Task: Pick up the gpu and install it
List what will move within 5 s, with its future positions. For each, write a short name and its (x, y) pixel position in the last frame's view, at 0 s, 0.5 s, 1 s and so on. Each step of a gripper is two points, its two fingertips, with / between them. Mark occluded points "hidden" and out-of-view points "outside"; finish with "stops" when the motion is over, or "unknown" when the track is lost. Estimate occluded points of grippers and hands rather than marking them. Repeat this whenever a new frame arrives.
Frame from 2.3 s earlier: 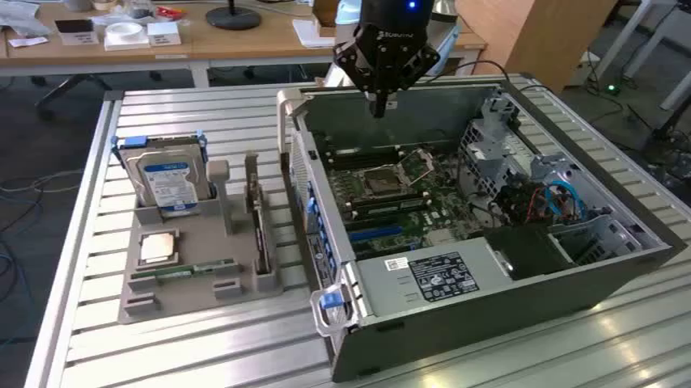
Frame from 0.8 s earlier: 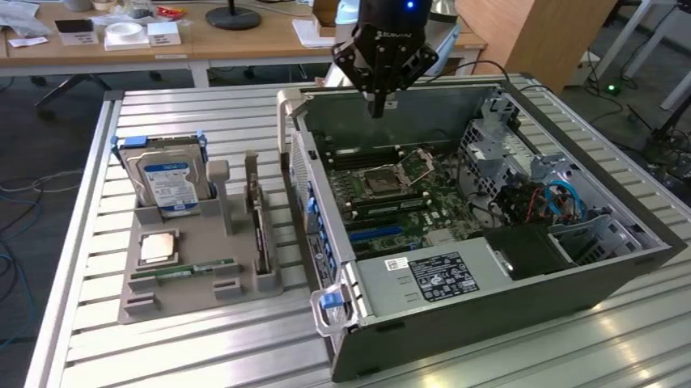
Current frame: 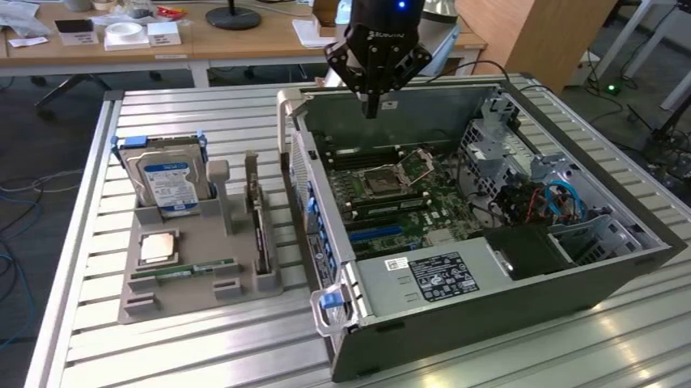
gripper: (368, 115)/(367, 115) (366, 115)/(365, 115) (364, 115)/(364, 115) (362, 115)/(362, 115) (360, 115)/(360, 115) (358, 116)/(358, 116) (355, 116)/(355, 116) (353, 116)/(352, 116) (350, 116)/(350, 116) (348, 117)/(347, 117) (343, 117)/(342, 117)

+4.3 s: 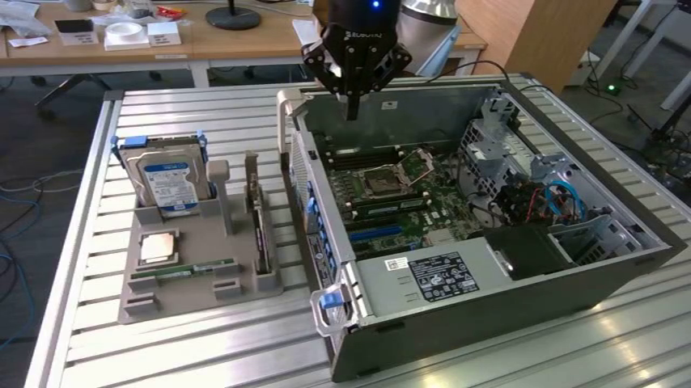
gripper: (349, 116)/(349, 116) (345, 117)/(345, 117) (338, 117)/(338, 117) (327, 119)/(326, 119) (313, 120)/(312, 120) (301, 121)/(300, 121) (290, 122)/(290, 122) (280, 123)/(279, 123) (271, 124)/(270, 124) stops

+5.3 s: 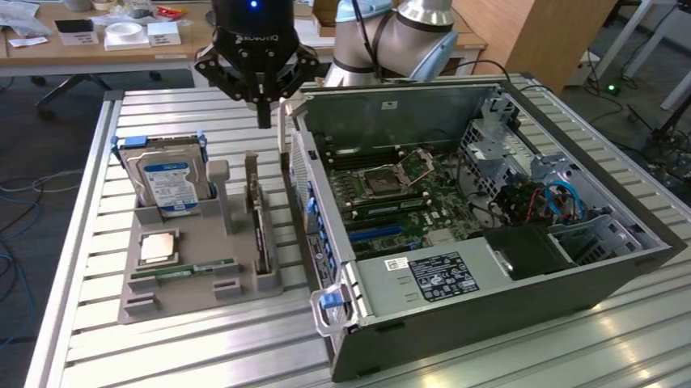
gripper: (264, 125)/(264, 125) (264, 127)/(263, 127) (264, 130)/(263, 130) (262, 131)/(262, 131) (260, 133)/(259, 133) (260, 136)/(259, 136) stops

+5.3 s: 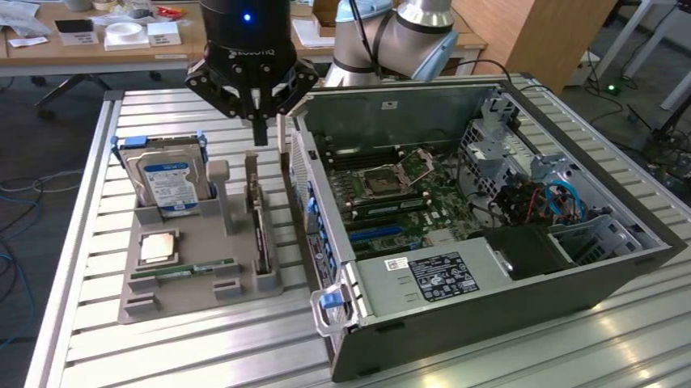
gripper: (261, 142)/(260, 142) (260, 145)/(260, 145) (255, 146)/(254, 146) (252, 147)/(251, 147) (249, 147)/(249, 147) (249, 147)/(249, 147) (249, 147)/(249, 147) (250, 147)/(247, 147) (260, 146)/(237, 148) stops

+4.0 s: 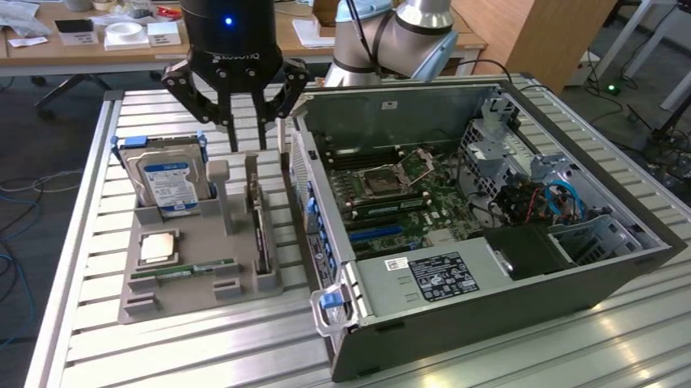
gripper: (260, 146)/(237, 148) (263, 146)/(234, 148) (263, 150)/(235, 152) (263, 156)/(235, 158) (263, 159)/(235, 161) (263, 159)/(235, 161) (263, 163)/(236, 165) (264, 168)/(237, 170) (264, 169)/(237, 171) (264, 173)/(238, 175) (264, 178)/(238, 181)

